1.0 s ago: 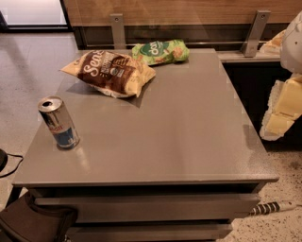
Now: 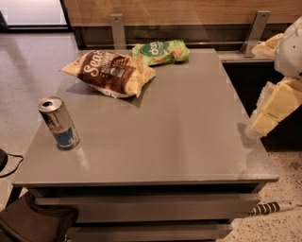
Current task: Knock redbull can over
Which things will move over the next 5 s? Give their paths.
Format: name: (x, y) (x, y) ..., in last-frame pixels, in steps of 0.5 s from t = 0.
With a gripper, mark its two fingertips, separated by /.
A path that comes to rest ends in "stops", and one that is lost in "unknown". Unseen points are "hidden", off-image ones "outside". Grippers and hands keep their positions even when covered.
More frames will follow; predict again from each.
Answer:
robot gripper: (250, 134)/(253, 51) (201, 135)/(214, 56) (167, 133)/(183, 58) (147, 132)/(163, 62) (141, 132)/(157, 64) (114, 138)/(133, 71) (88, 140)/(111, 77) (76, 145)/(104, 81) (68, 154)/(101, 88) (58, 159)/(92, 94) (54, 152)/(80, 101)

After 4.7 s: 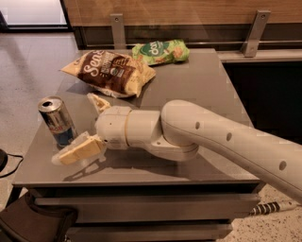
Red Bull can: (59, 123) (58, 124) (57, 124) (55, 125) (57, 121) (60, 112) (63, 101) (75, 98) (82, 103) (86, 115) (84, 129)
robot gripper: (55, 161)/(89, 95) (53, 148)/(75, 104) (51, 135)/(60, 113) (50, 135)/(58, 114) (52, 131)/(60, 111) (56, 122)/(64, 102) (60, 113)/(68, 92) (70, 108)/(77, 90) (79, 114)/(84, 96) (83, 126)/(87, 108) (81, 139)/(84, 121)

